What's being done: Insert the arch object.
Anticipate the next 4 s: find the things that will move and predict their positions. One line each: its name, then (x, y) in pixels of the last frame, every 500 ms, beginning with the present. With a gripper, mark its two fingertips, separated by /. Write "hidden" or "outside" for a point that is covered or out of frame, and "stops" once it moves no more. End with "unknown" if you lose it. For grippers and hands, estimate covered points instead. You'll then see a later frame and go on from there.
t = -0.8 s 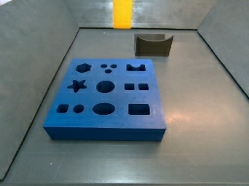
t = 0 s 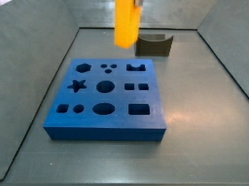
orange arch peg: (127, 21) (135, 29) (133, 47) (135, 50) (139, 48) (140, 48) (139, 49) (138, 52) (136, 62)
robot gripper: (139, 5)/(129, 2) (144, 22)/(135, 19) (138, 42)/(132, 38) (137, 47)/(134, 43) (140, 45)/(139, 41) (140, 45)/(140, 41) (140, 47)/(139, 43) (138, 49)/(137, 45) (136, 60)/(135, 56)

